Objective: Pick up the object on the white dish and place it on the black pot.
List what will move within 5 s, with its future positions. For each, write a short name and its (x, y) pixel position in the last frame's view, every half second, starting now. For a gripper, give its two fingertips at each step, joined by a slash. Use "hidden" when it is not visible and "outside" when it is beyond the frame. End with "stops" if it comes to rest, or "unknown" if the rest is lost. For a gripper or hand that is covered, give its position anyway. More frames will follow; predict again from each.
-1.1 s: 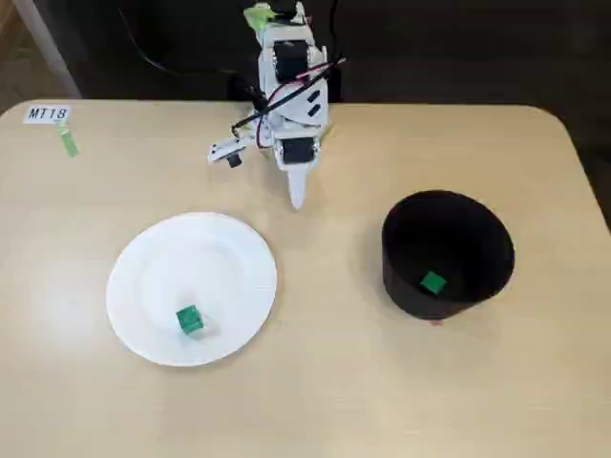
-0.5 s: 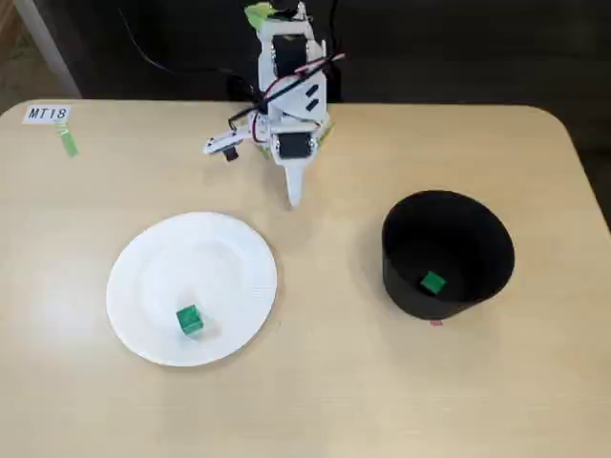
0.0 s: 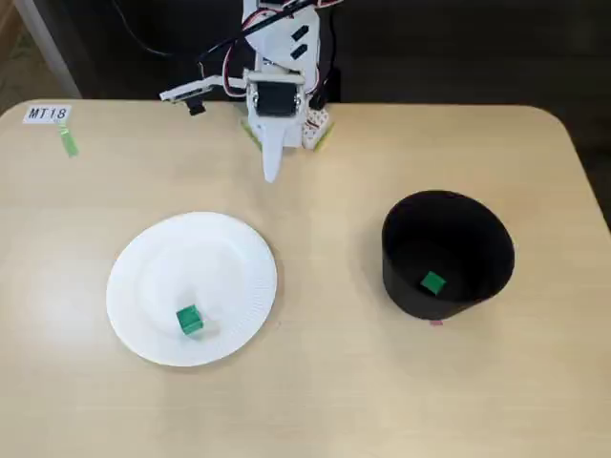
green cube: (190, 320) (190, 320) (190, 320) (190, 320) (190, 320) (190, 320) (190, 320) (189, 320) (185, 320) (344, 225) (437, 205)
gripper: (267, 180)/(267, 180) (247, 220)/(247, 220) (235, 233)/(235, 233) (230, 255)/(229, 256) (221, 262)/(220, 262) (216, 270)/(176, 299) (206, 297)/(169, 326) (203, 315)/(187, 327) (184, 325)/(171, 334) (383, 216)/(389, 219) (446, 210)/(458, 218)

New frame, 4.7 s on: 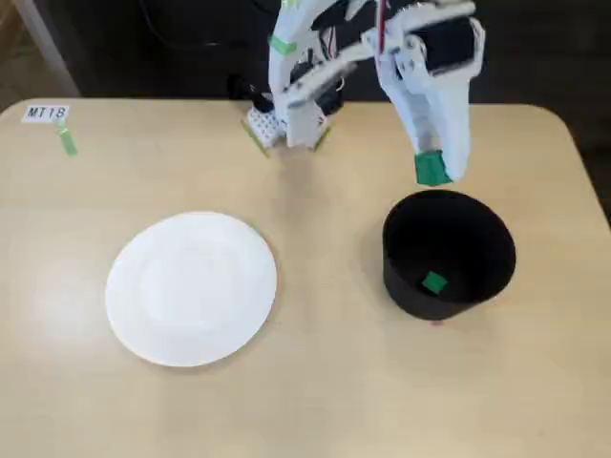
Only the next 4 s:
green cube: (433, 168) (440, 229) (449, 262) (459, 267) stops
gripper: (432, 182)/(444, 186) (439, 231)/(450, 240) (442, 255)/(453, 264) (453, 244)/(494, 272) (427, 225)/(428, 225) (323, 115)/(323, 115) (295, 172)/(295, 172) (296, 209)/(296, 209) (295, 214)/(295, 214)

